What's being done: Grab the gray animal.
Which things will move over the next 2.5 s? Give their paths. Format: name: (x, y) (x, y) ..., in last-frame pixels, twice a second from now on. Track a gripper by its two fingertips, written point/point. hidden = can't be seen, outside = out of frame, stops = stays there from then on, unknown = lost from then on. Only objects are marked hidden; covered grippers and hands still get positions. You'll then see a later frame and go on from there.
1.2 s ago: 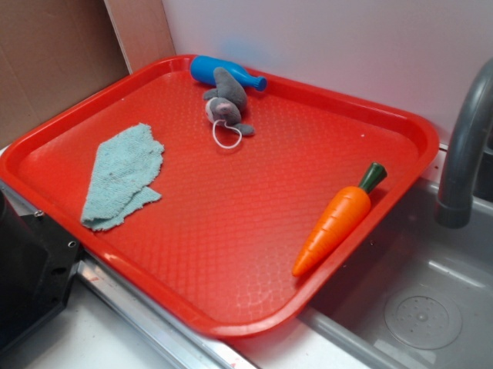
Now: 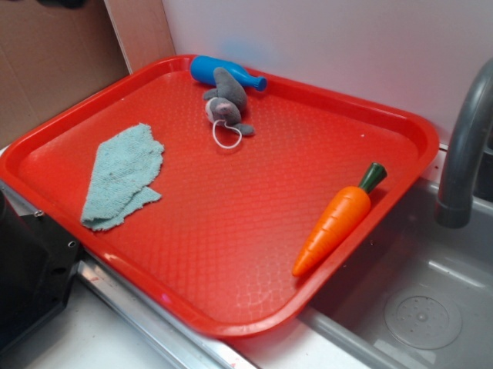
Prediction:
robot's right gripper: outside (117, 26)/(164, 26) (177, 61)/(220, 61) (208, 101)/(250, 110) (219, 106)/(250, 114) (209, 94)/(235, 100)

